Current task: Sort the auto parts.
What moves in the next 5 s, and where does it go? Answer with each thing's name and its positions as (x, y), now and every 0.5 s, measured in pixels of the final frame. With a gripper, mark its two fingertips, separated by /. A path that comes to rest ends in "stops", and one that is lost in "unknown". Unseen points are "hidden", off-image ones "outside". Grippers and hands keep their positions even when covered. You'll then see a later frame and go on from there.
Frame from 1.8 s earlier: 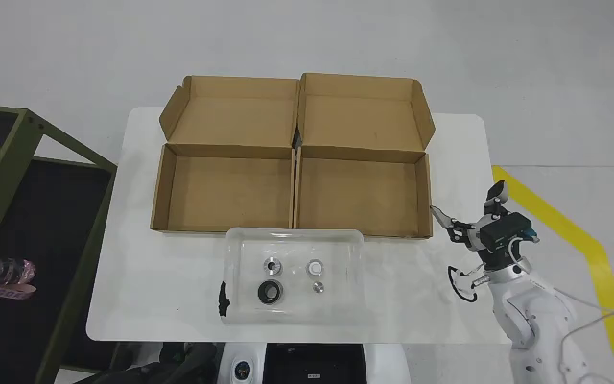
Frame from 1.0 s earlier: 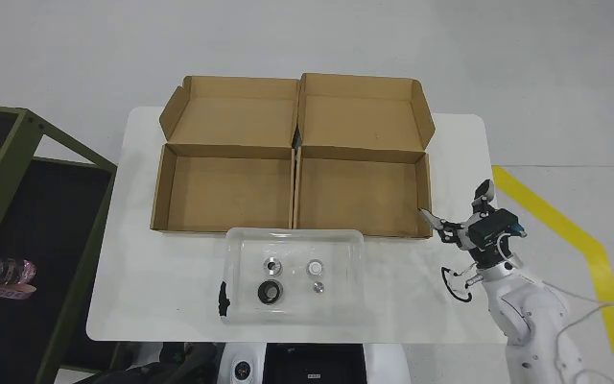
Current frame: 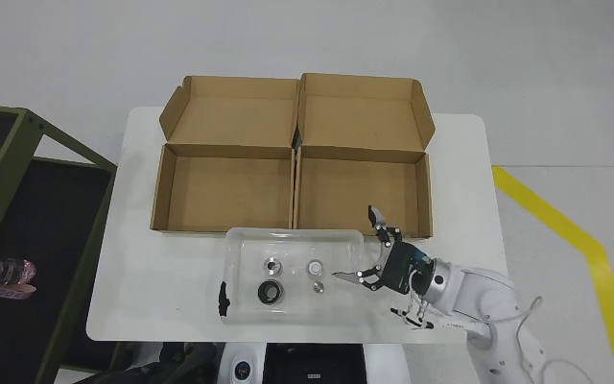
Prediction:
white plastic bottle: (315, 269) (315, 269) (315, 269) (315, 269) (314, 268) (312, 258) (316, 241) (328, 219) (336, 198) (334, 182) (329, 176)
robot's right gripper: (333, 277)/(364, 209) (310, 304)/(326, 232) (308, 306)/(319, 238) (305, 293)/(313, 246) (305, 275)/(308, 257) (302, 267)/(306, 248) (308, 250)/(314, 230) (320, 223)/(328, 205) (330, 198)/(339, 183) (323, 186)/(333, 172) (322, 172)/(333, 160)

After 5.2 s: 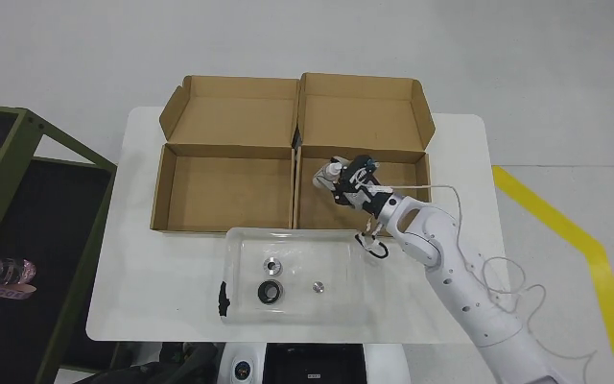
small silver-topped part: (319, 287) (319, 287) (319, 287) (319, 287) (319, 287) (319, 287) hidden (319, 287) (319, 287) (318, 288) (304, 279)
robot's right gripper: (318, 175)/(329, 163) (312, 179)/(322, 167) (304, 189)/(339, 147) (307, 211)/(339, 152) (319, 260)/(340, 192) (315, 302)/(324, 231) (312, 312)/(313, 244) (317, 312)/(314, 249) (316, 301)/(312, 273) (312, 292)/(311, 285) (298, 283)/(297, 275)

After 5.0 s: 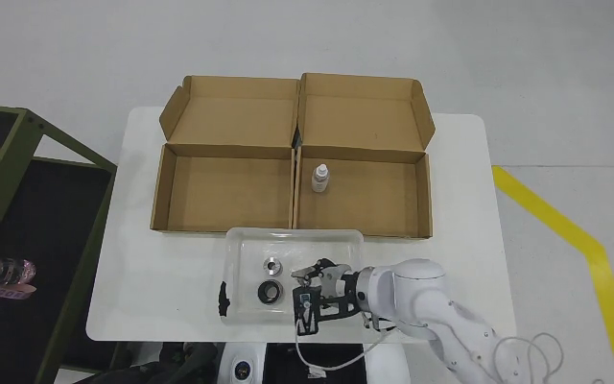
small silver-topped part: (304, 279) (299, 253) (317, 222) (325, 209) (334, 197) (340, 189) hidden hidden hidden (344, 183) (344, 183)
robot's right gripper: (298, 283)/(297, 275) (293, 257)/(294, 248) (311, 226)/(313, 216) (337, 194)/(341, 185) (332, 193)/(334, 185) (336, 191)/(339, 184) (339, 188)/(342, 181) (338, 189)/(342, 179) (330, 198)/(355, 143) (324, 219)/(354, 155) (299, 262)/(322, 193)

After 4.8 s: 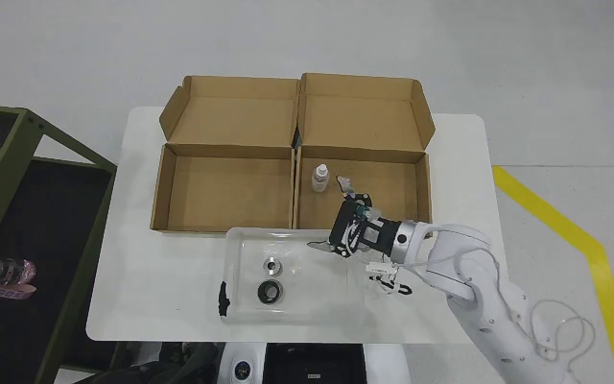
hollow metal cylinder: (272, 267) (272, 267) (272, 267) (272, 267) (272, 267) hidden hidden hidden hidden (263, 252) (257, 236)
robot's right gripper: (309, 247)/(335, 180) (286, 279)/(302, 209) (270, 305)/(276, 234) (264, 302)/(267, 248) (271, 277)/(275, 244) (274, 279)/(278, 247) (269, 278)/(271, 248) (267, 279)/(269, 252) (264, 271)/(265, 253) (256, 262)/(258, 241) (249, 246)/(255, 222)

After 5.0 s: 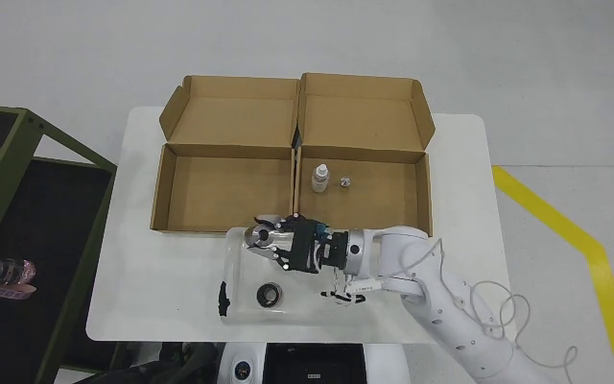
hollow metal cylinder: (257, 236) (271, 208) (274, 190) (270, 182) (265, 174) hidden hidden hidden hidden hidden (269, 174)
robot's right gripper: (249, 246)/(255, 222) (261, 217)/(269, 196) (264, 196)/(273, 178) (261, 178)/(271, 161) (255, 176)/(264, 160) (253, 177)/(260, 161) (256, 177)/(261, 161) (257, 181)/(261, 165) (257, 183)/(263, 160) (234, 185)/(239, 161) (219, 242)/(221, 214)

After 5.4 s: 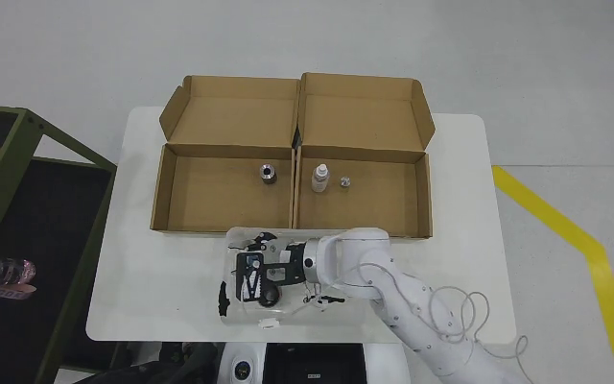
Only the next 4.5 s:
black ring bearing: (270, 295) (270, 295) (270, 295) (270, 295) (269, 294) (267, 292) (262, 291) (257, 280) (260, 265) (261, 256)
robot's right gripper: (233, 272)/(234, 243) (256, 296)/(256, 264) (266, 310)/(264, 270) (269, 313)/(267, 271) (270, 309)/(268, 267) (264, 308)/(262, 267) (258, 304)/(256, 275) (252, 295)/(251, 264) (253, 281)/(254, 248) (254, 266)/(257, 232)

